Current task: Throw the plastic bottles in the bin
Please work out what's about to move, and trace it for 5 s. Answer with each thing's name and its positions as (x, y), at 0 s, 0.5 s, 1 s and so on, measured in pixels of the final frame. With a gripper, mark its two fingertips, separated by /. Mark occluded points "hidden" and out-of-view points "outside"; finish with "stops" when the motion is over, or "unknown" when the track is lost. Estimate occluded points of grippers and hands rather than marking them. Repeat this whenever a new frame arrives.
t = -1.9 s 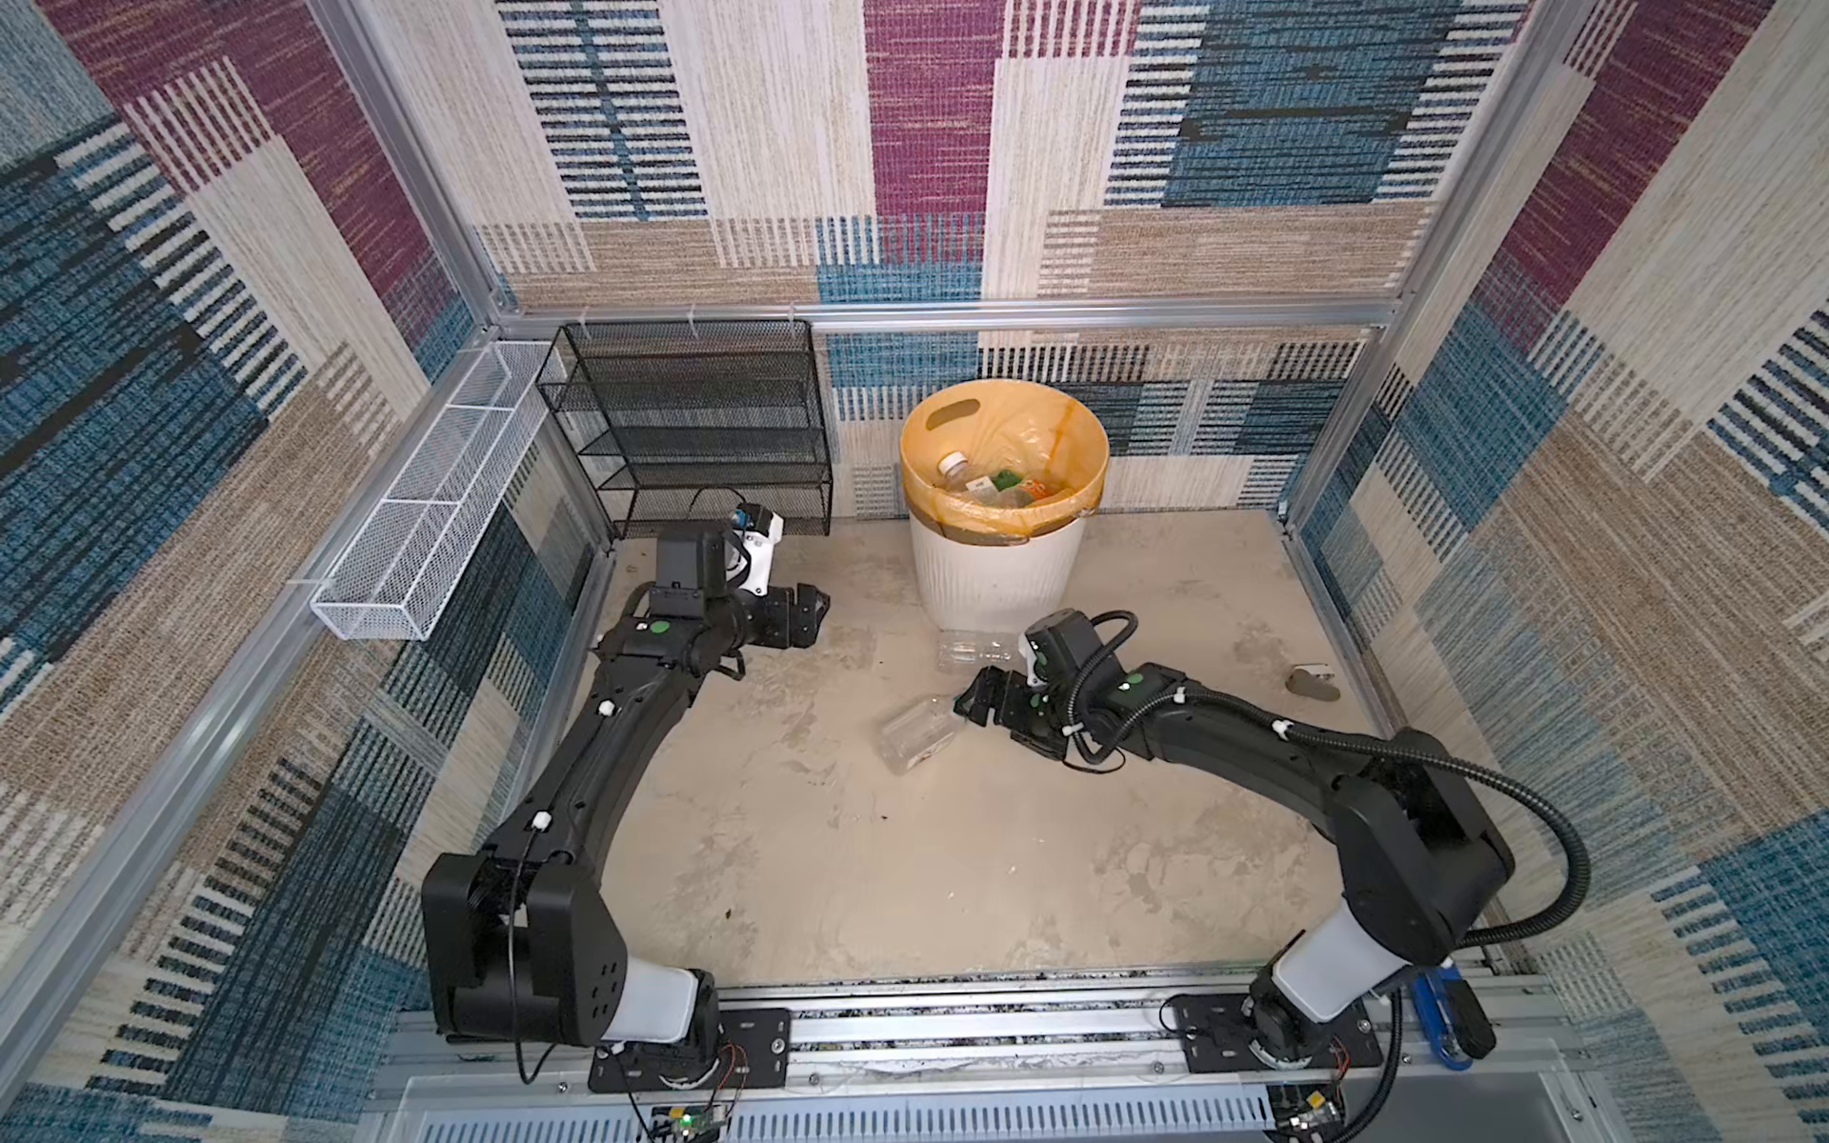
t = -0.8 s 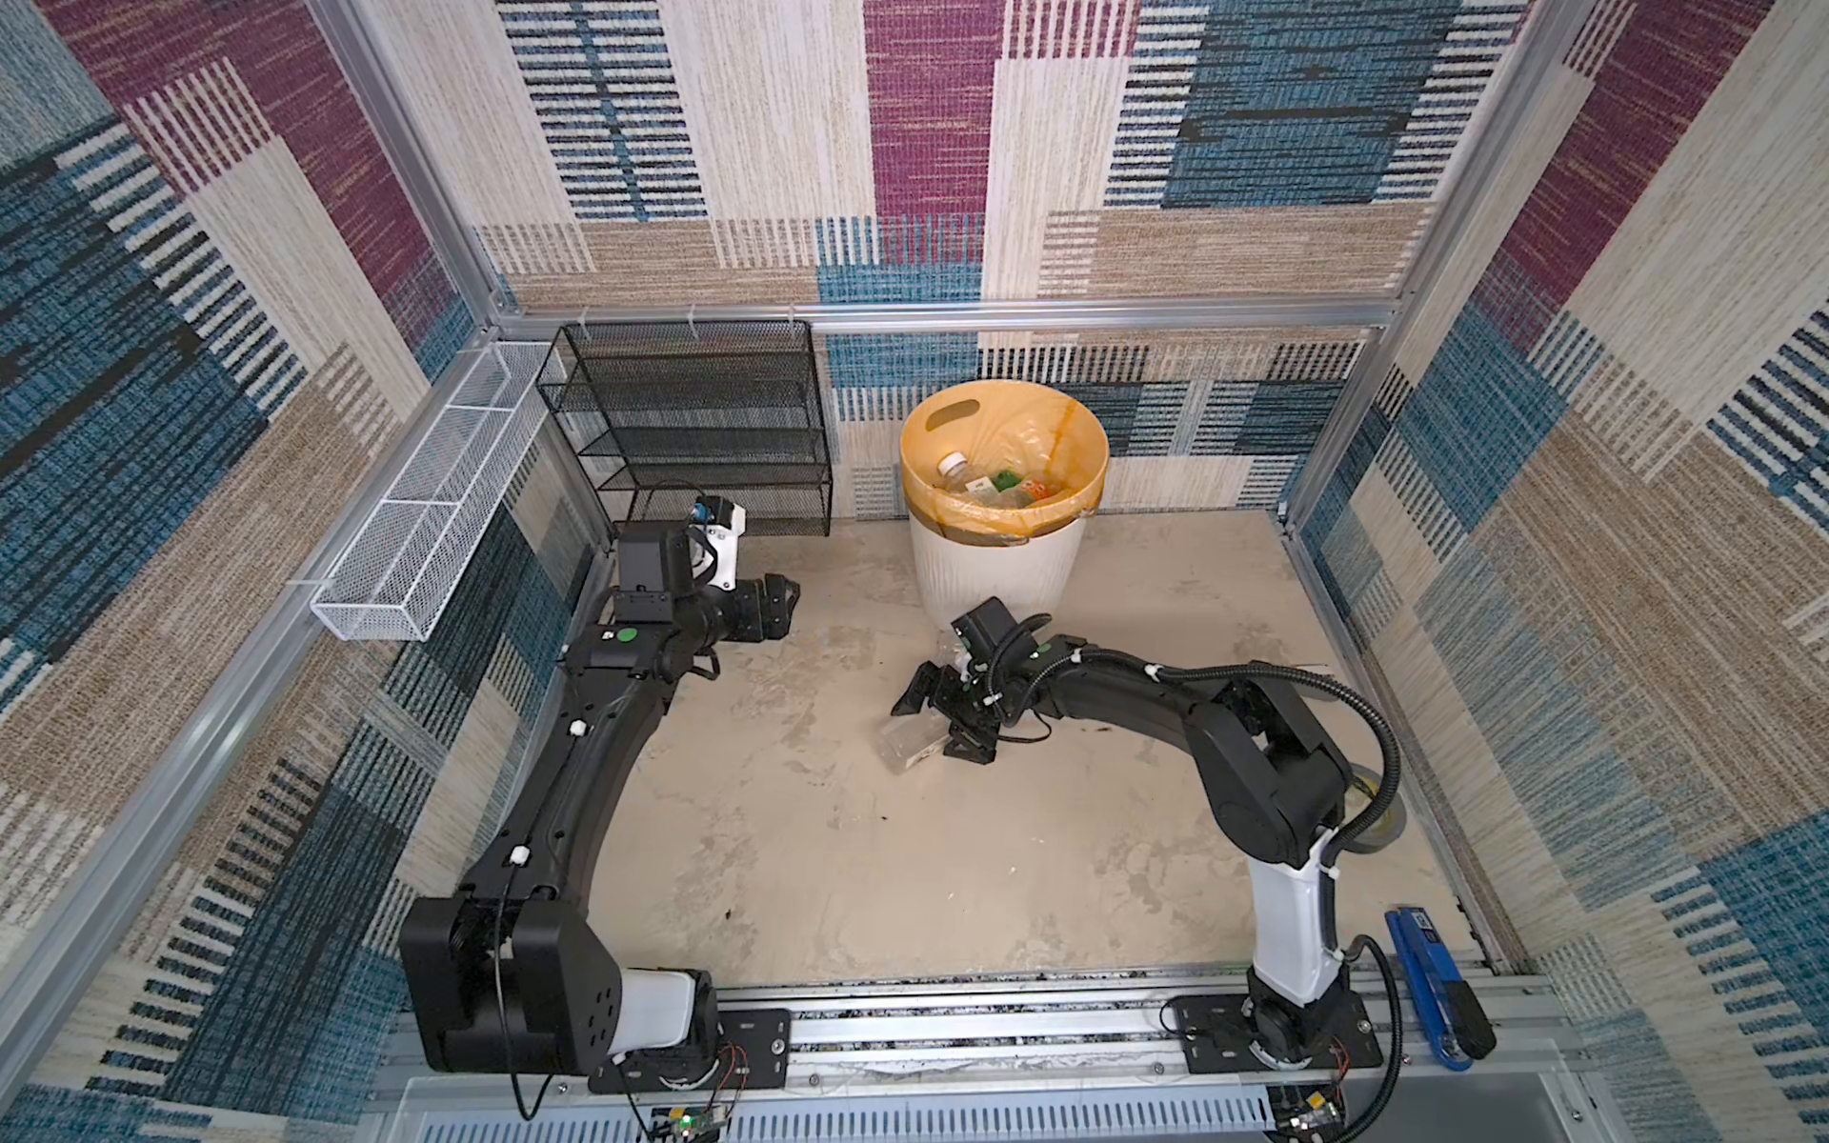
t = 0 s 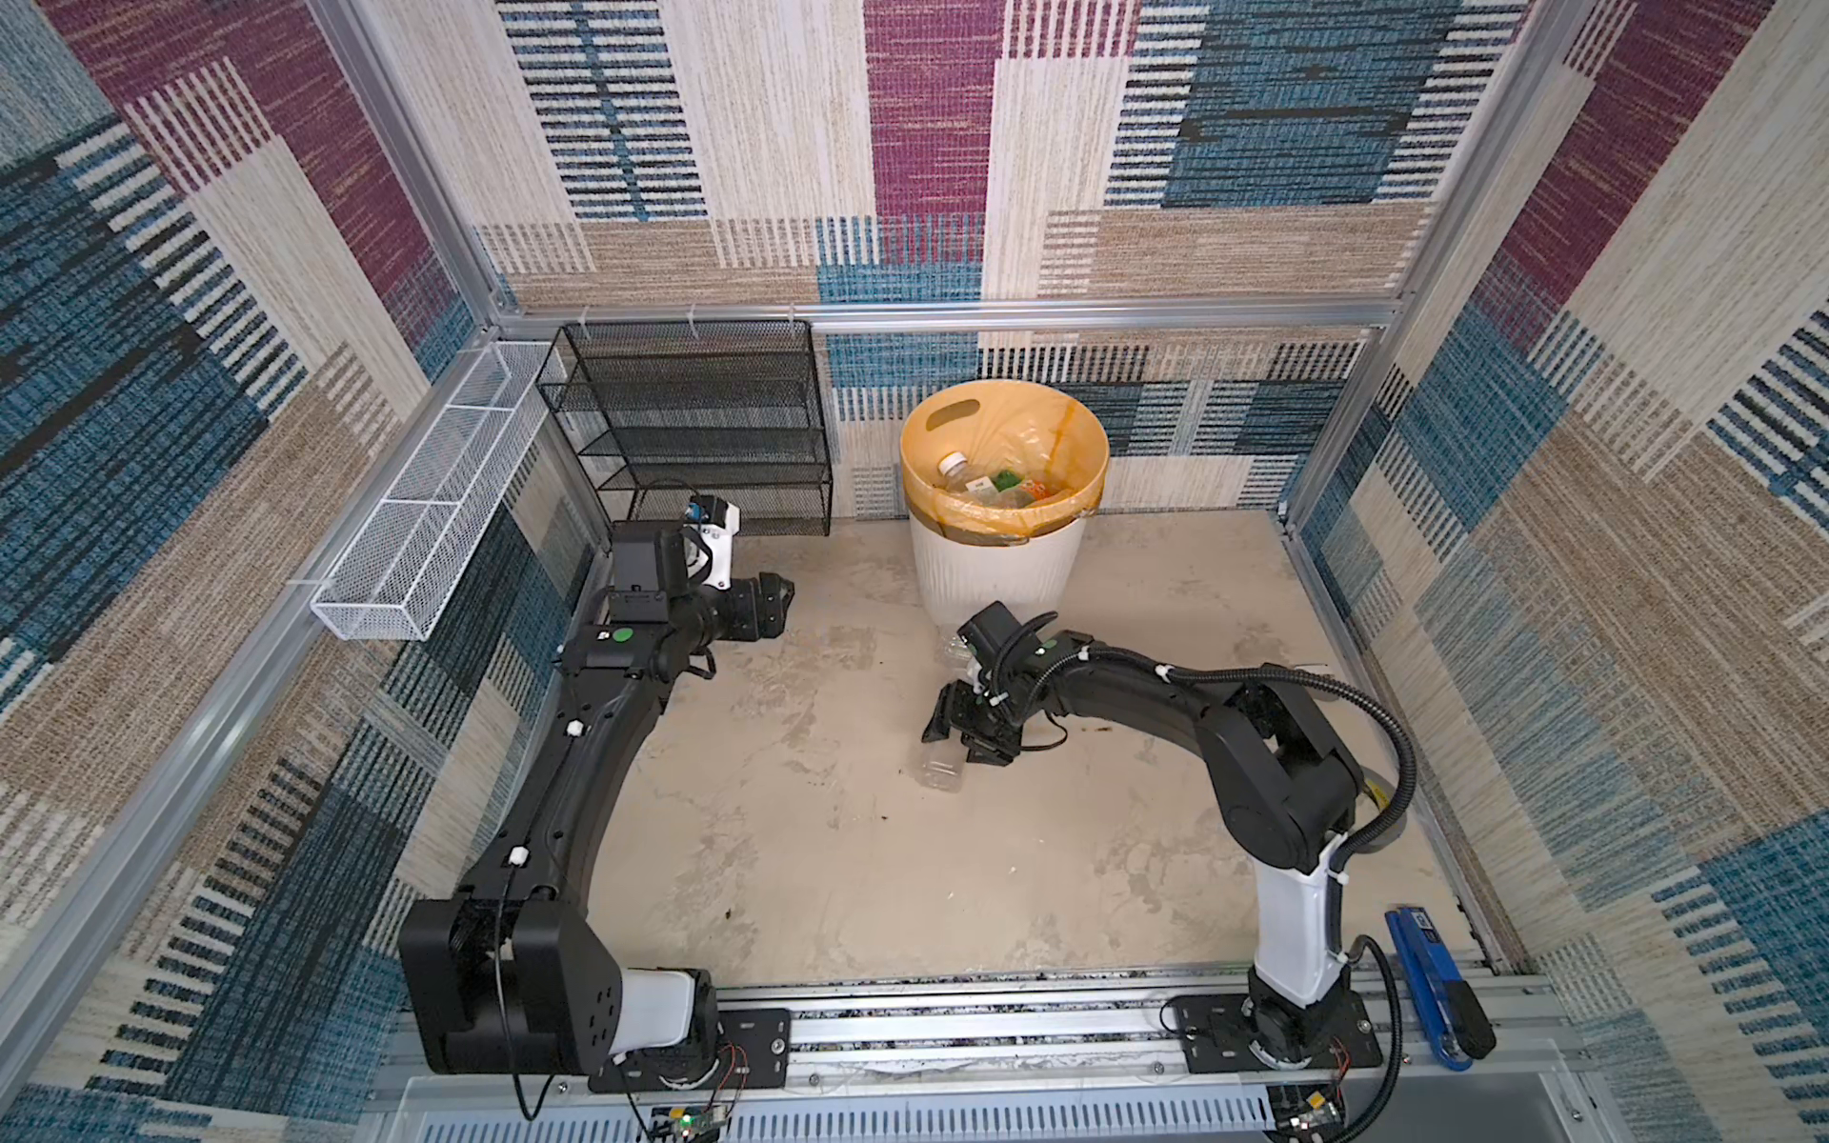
clear bottle with green neck band: (946, 743) (973, 738) (998, 731) (1039, 619) (1066, 453) (1040, 353) (989, 489) stops
left gripper: (795, 583)/(789, 606) (796, 585)/(789, 606) (797, 586)/(791, 606) (814, 591)/(805, 612) (841, 601)/(828, 626) (872, 614)/(855, 643) (873, 616)/(856, 643) (881, 622)/(862, 650) (903, 641)/(881, 668) (926, 652)/(901, 676) (939, 648)/(916, 671)
right gripper: (923, 737)/(969, 757) (944, 743)/(994, 750) (967, 752)/(1018, 748) (1011, 648)/(1056, 652) (1036, 488)/(1076, 501) (1026, 351)/(1056, 379) (1063, 495)/(1071, 541) (1090, 600)/(1094, 641) (1073, 629)/(1075, 669) (1050, 642)/(1057, 678) (1026, 662)/(1043, 694)

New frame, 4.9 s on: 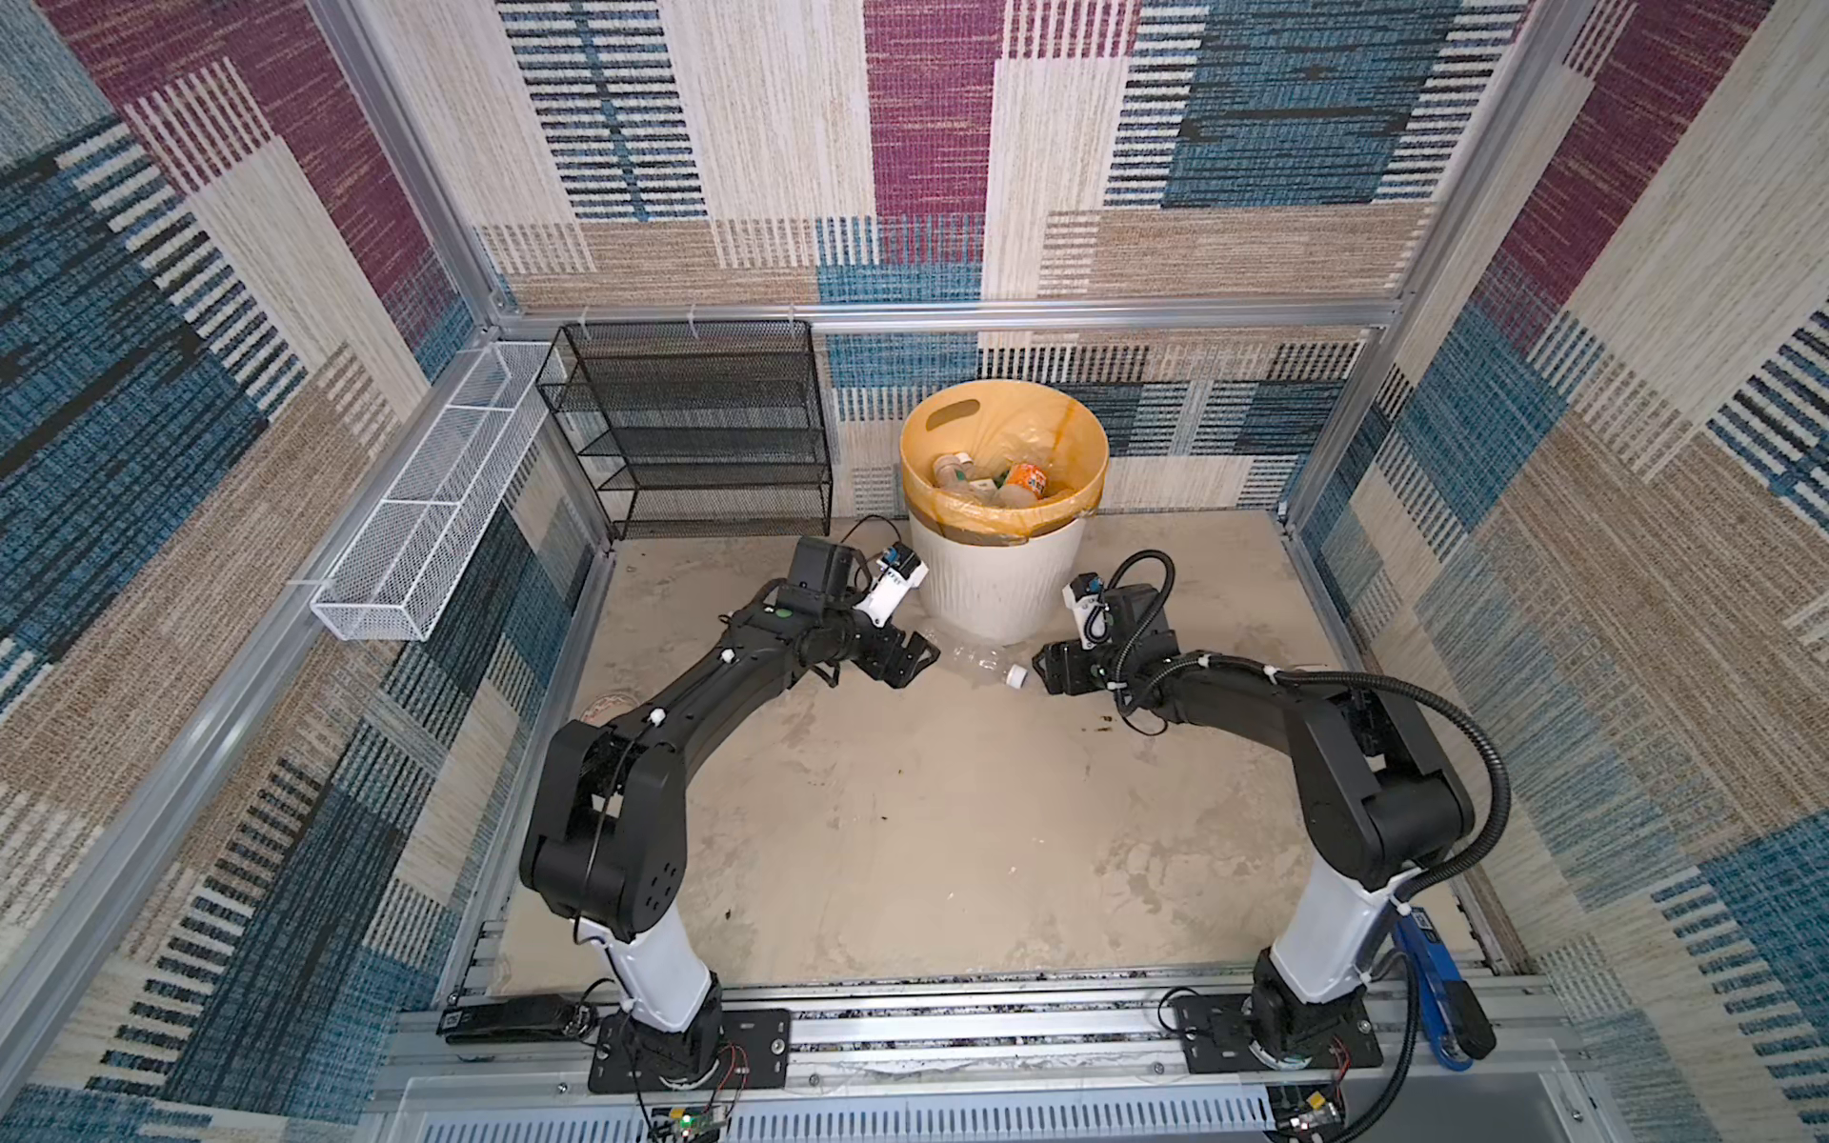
clear bottle with white cap: (972, 660) (963, 663) (945, 676) (950, 673) (958, 673) (952, 677) (925, 670) (860, 571) (931, 512) (1017, 473) (991, 478)
left gripper: (940, 652)/(914, 674) (932, 634)/(923, 657) (916, 638)/(916, 661) (928, 637)/(930, 661) (951, 634)/(941, 663) (957, 647)/(923, 683) (934, 636)/(906, 668) (885, 562)/(857, 600) (918, 455)/(894, 498) (946, 372)/(928, 417) (804, 492)/(805, 535)
right gripper: (1032, 660)/(1049, 692) (1003, 669)/(1020, 703) (1000, 681)/(1021, 715) (1011, 678)/(1030, 713) (1022, 679)/(1039, 714) (1018, 677)/(1038, 712) (1023, 672)/(1041, 706) (1037, 657)/(1052, 692) (1035, 653)/(1050, 690) (1029, 649)/(1046, 689) (1041, 624)/(1059, 665)

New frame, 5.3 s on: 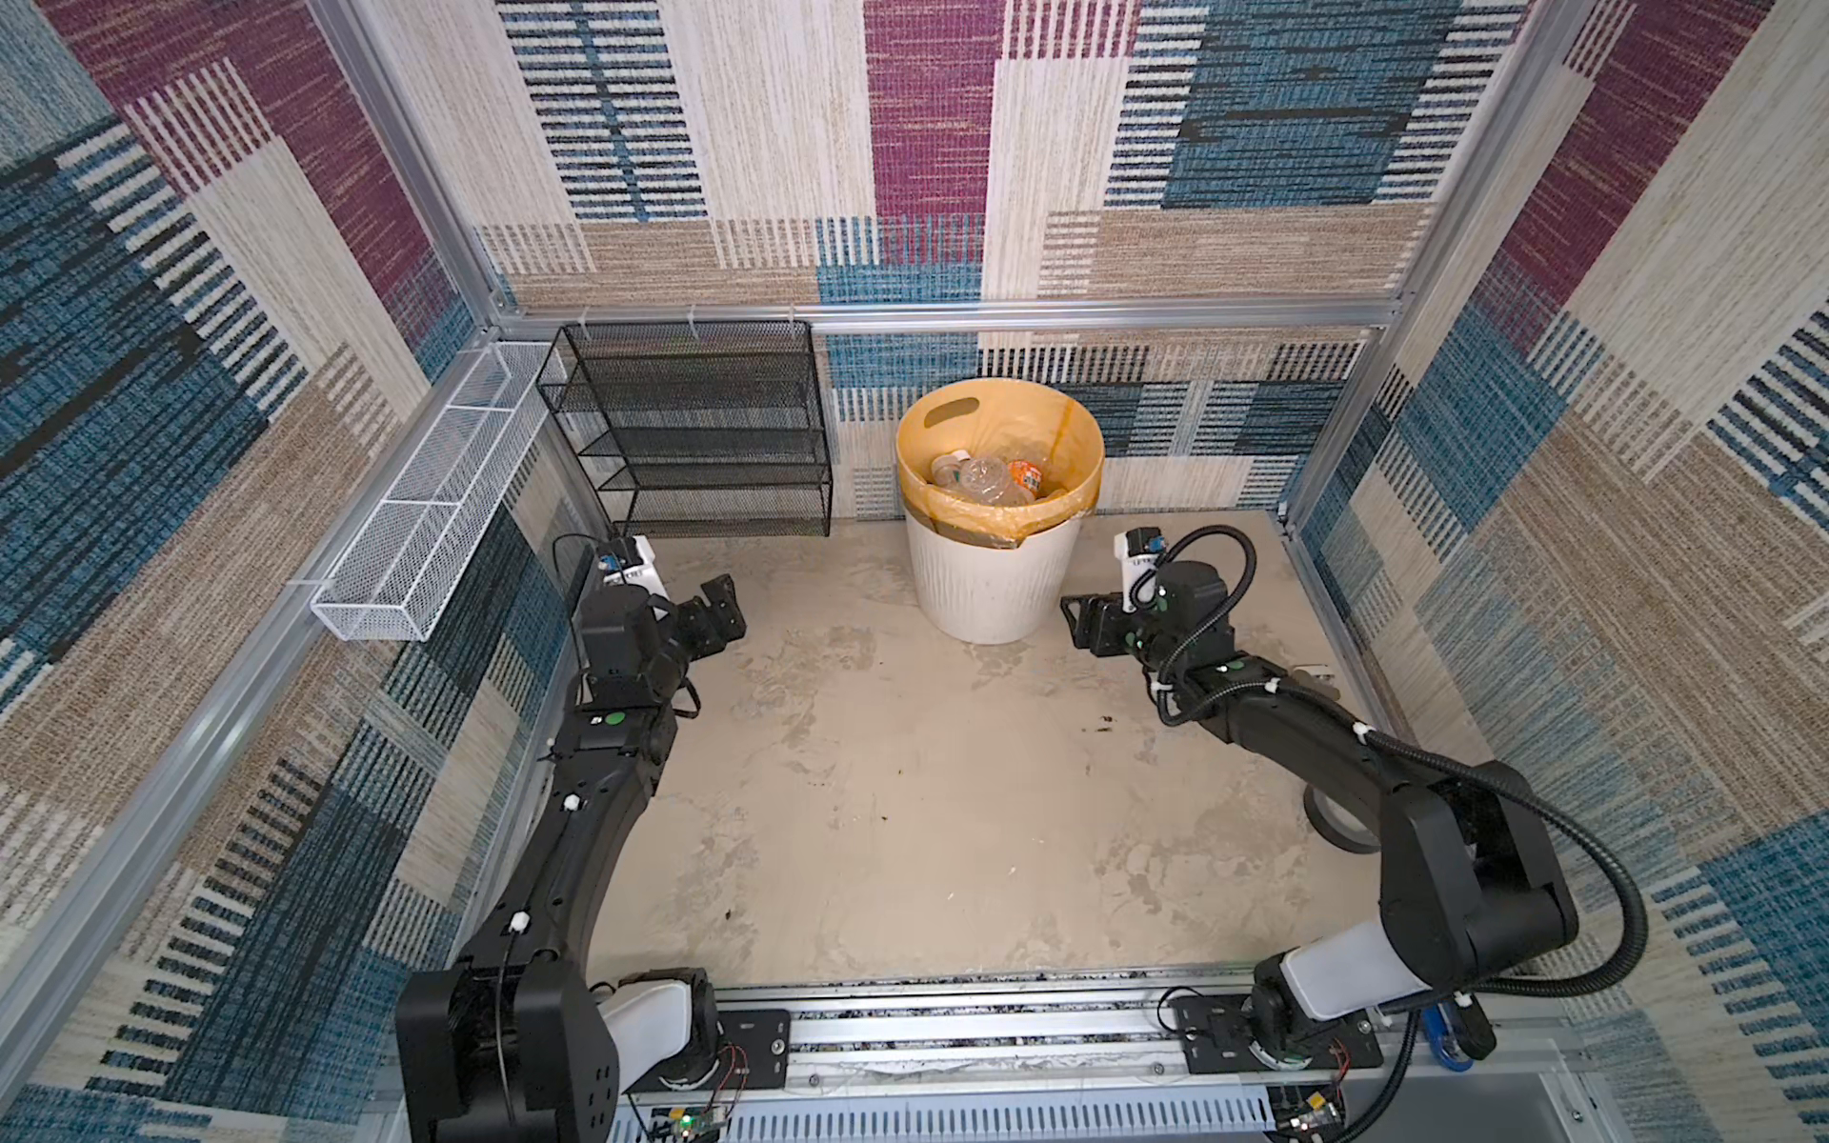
left gripper: (729, 574)/(743, 617) (735, 571)/(746, 614) (740, 571)/(749, 614) (742, 575)/(751, 618) (744, 585)/(753, 628) (740, 612)/(751, 654) (725, 648)/(743, 689) (735, 689)/(752, 729) (746, 674)/(760, 720) stops
right gripper: (1060, 600)/(1077, 643) (1046, 451)/(1066, 503) (986, 471)/(1017, 511) (981, 450)/(1010, 492) (992, 409)/(1017, 453) (1065, 427)/(1075, 473) (1190, 580)/(1178, 626) (1226, 660)/(1203, 706) (1175, 660)/(1169, 717) stops

